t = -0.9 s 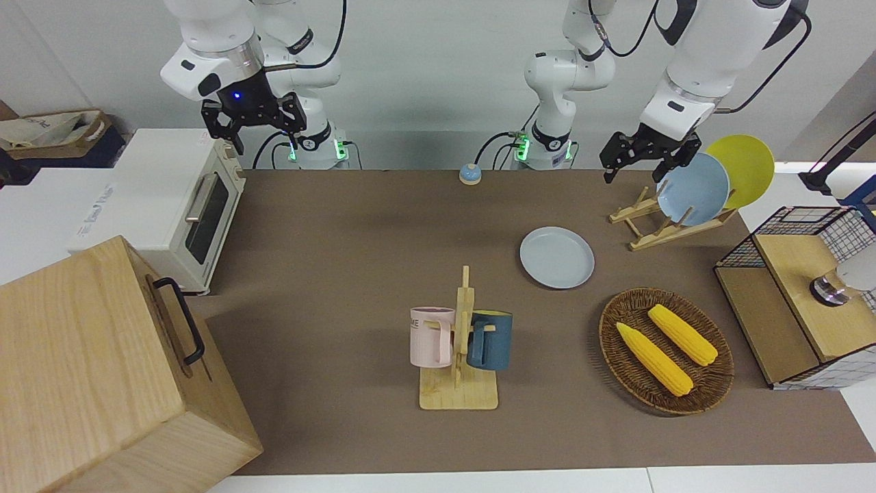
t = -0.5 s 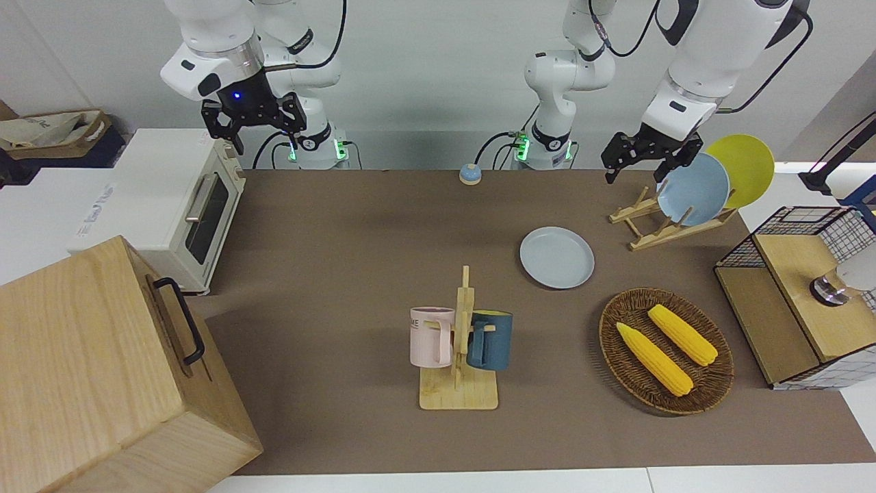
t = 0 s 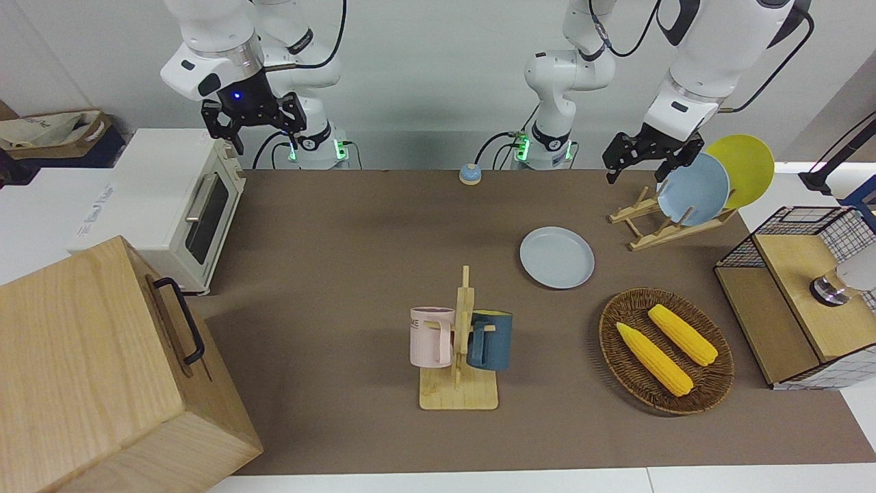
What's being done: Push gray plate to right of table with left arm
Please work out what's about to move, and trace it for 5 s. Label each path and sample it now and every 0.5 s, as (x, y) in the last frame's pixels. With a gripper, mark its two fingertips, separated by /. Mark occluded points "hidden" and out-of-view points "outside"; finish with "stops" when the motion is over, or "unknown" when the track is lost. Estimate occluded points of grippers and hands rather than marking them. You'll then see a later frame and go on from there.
gray plate: (557, 257) (557, 257) (557, 257) (557, 257) (558, 258) (558, 261) (546, 263) (492, 265) (441, 267) (417, 265) (401, 266)
right gripper: (610, 183)/(658, 182) (602, 223)/(646, 218) (591, 253)/(630, 249) (584, 258)/(613, 254) (584, 259)/(600, 256) (588, 258)/(592, 256) (574, 259)/(579, 257) (520, 257)/(524, 256) (469, 256)/(473, 254) (445, 253)/(449, 252) (429, 253)/(435, 251)

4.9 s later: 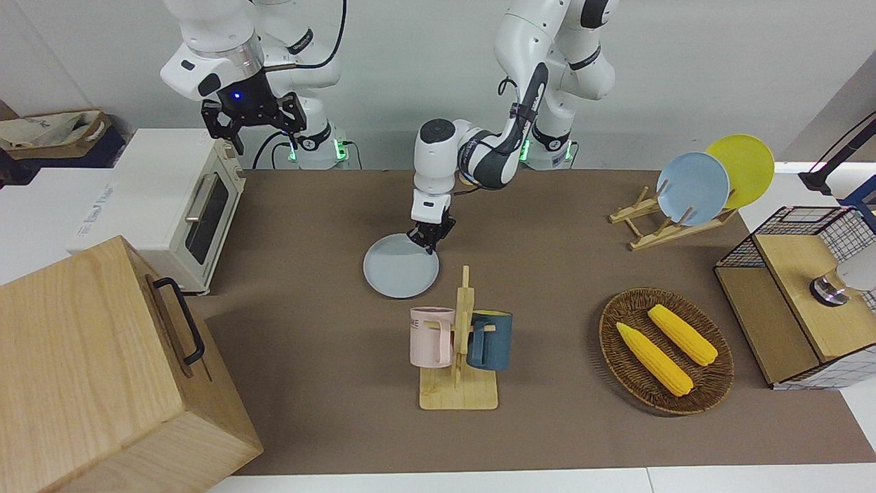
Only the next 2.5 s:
right gripper: (428, 253)/(433, 252) (434, 251)/(449, 247) (439, 250)/(466, 242) (448, 247)/(487, 236) (512, 217)/(554, 208) (535, 203)/(578, 196)

